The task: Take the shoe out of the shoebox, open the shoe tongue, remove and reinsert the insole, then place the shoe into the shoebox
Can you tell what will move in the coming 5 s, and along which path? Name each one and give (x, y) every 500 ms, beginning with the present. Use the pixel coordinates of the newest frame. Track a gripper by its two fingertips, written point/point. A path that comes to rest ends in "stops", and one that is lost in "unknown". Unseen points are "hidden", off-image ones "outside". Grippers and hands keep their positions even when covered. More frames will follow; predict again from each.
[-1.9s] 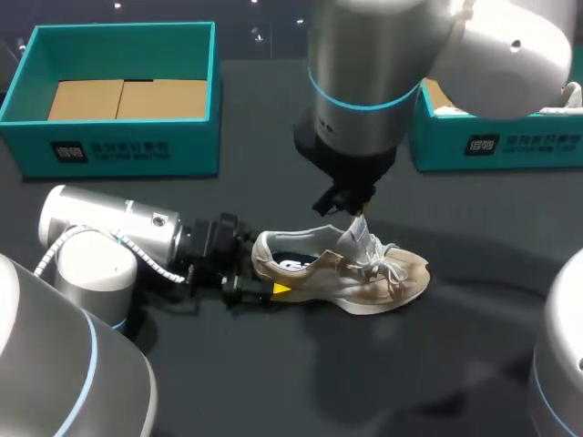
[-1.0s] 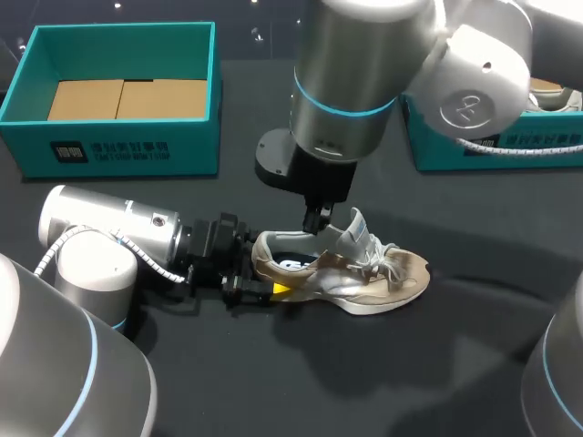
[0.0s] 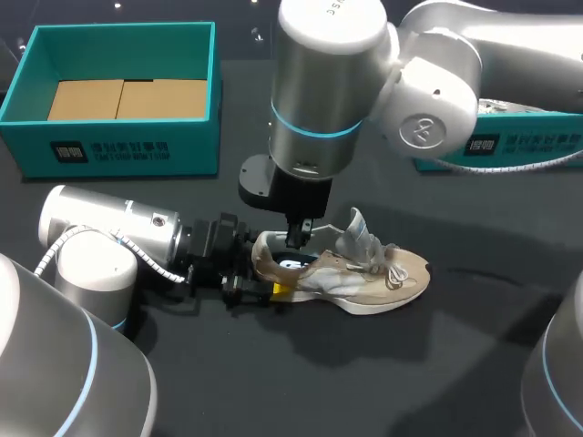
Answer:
robot's right gripper: (294, 249)/(294, 248) (283, 256)/(284, 256) (291, 265)/(291, 265) (316, 267)/(316, 267) (327, 277)/(330, 267) (329, 286)/(334, 269) (330, 285)/(331, 283) (329, 284)/(329, 284) (334, 270)/(334, 270) (327, 269)/(327, 269) (325, 274)/(329, 257)

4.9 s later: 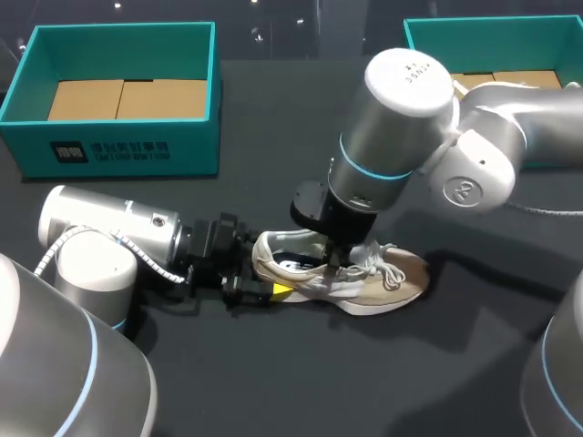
black insole with white logo: (340, 274) (340, 274) (339, 277) (339, 277) (339, 276) (338, 273) (338, 269) (336, 259) (318, 255) (303, 252) (299, 251)
robot's right gripper: (325, 272)/(327, 261) (324, 284)/(332, 258) (327, 277)/(331, 268) (328, 275)/(331, 269) (330, 277)/(330, 276) (329, 271)/(329, 270) (336, 264)/(336, 263) (340, 247)/(340, 246) (316, 243)/(316, 242) (298, 239)/(298, 238) (296, 241)/(296, 231)

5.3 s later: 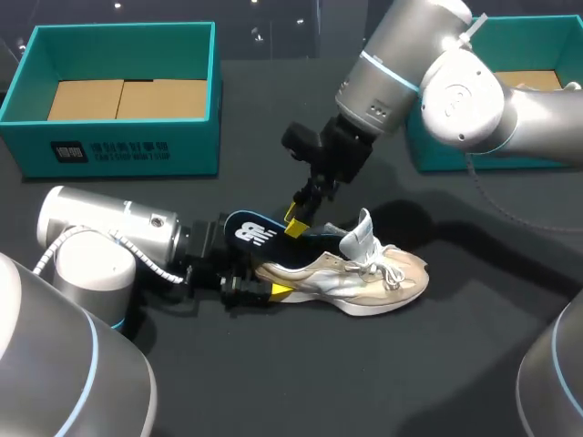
black insole with white logo: (297, 250) (292, 249) (287, 247) (281, 245) (275, 235) (271, 204) (285, 185) (309, 179) (318, 179) (336, 194) (360, 214)
robot's right gripper: (289, 236)/(289, 226) (283, 249)/(283, 238) (279, 251)/(279, 246) (263, 245)/(263, 244) (251, 234)/(250, 232) (256, 205)/(255, 203) (268, 170)/(267, 168) (295, 173)/(294, 171) (303, 168)/(303, 166) (321, 180)/(321, 177) (346, 198)/(346, 196)

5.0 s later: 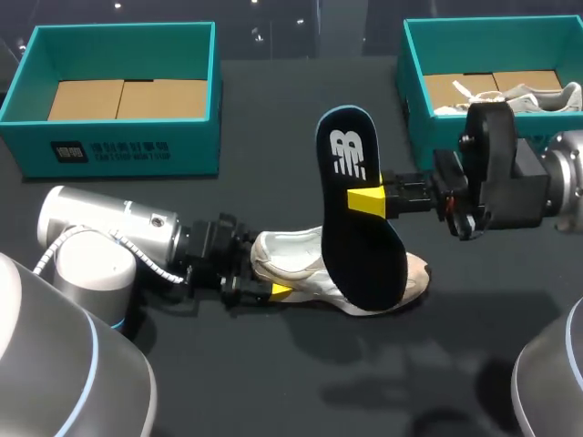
robot's left gripper: (294, 254)/(291, 290) (294, 254)/(291, 290) (288, 251)/(286, 291) (273, 247)/(269, 285) (268, 251)/(261, 291) (262, 245)/(257, 286) (271, 233)/(265, 275) (275, 231)/(269, 272) (286, 212)/(279, 255) (307, 210)/(303, 248) (318, 227)/(316, 249)
robot's right gripper: (346, 198)/(346, 196) (352, 207)/(352, 205) stops

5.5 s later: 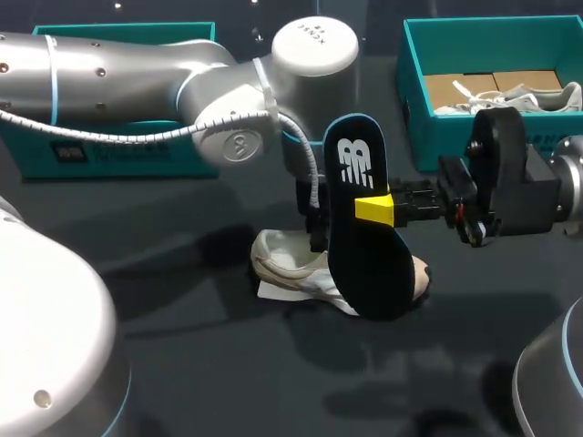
beige and white sneaker: (339, 270) (338, 268) (334, 263) (317, 257) (296, 257) (288, 263) (292, 277) (300, 283) (308, 289) stops
robot's left gripper: (324, 238)/(322, 255) (324, 249)/(324, 250) (325, 237)/(324, 238) (318, 237)/(317, 238) (301, 229)/(299, 229) (303, 233)/(301, 234) (308, 248)/(307, 248) (314, 257)/(312, 257) (318, 264)/(317, 264) (334, 269)/(318, 269) (362, 234)/(313, 243)

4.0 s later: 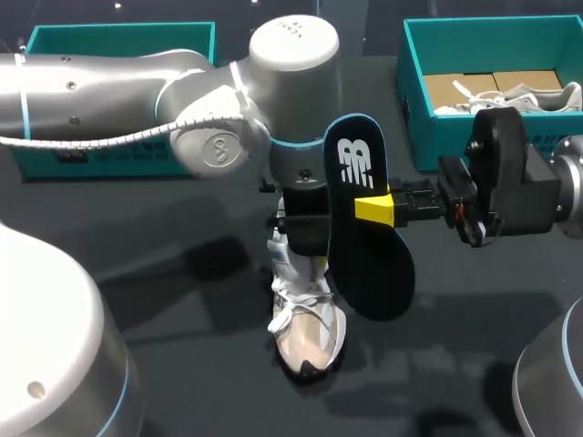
black insole with white logo: (367, 223) (367, 223) (367, 223) (367, 223) (367, 223) (367, 223) (367, 223) (375, 214) (387, 200) (393, 186) (394, 162)
robot's left gripper: (318, 264)/(317, 264) (334, 269)/(318, 269) (362, 234)/(313, 243) (351, 203)/(301, 220) (363, 171)/(317, 196) (356, 162)/(319, 193) (354, 146)/(331, 183) (353, 128)/(337, 169) (328, 103)/(321, 148) (321, 104)/(316, 149) (320, 104)/(315, 149)
robot's right gripper: (353, 208)/(353, 205) (353, 208)/(353, 205) (353, 208)/(353, 205) (353, 208)/(353, 205) (353, 208)/(353, 205) (353, 208)/(353, 205) (353, 208)/(353, 205) (353, 208)/(353, 205) (371, 175)/(371, 173) (381, 167)/(381, 166) (394, 126)/(394, 126)

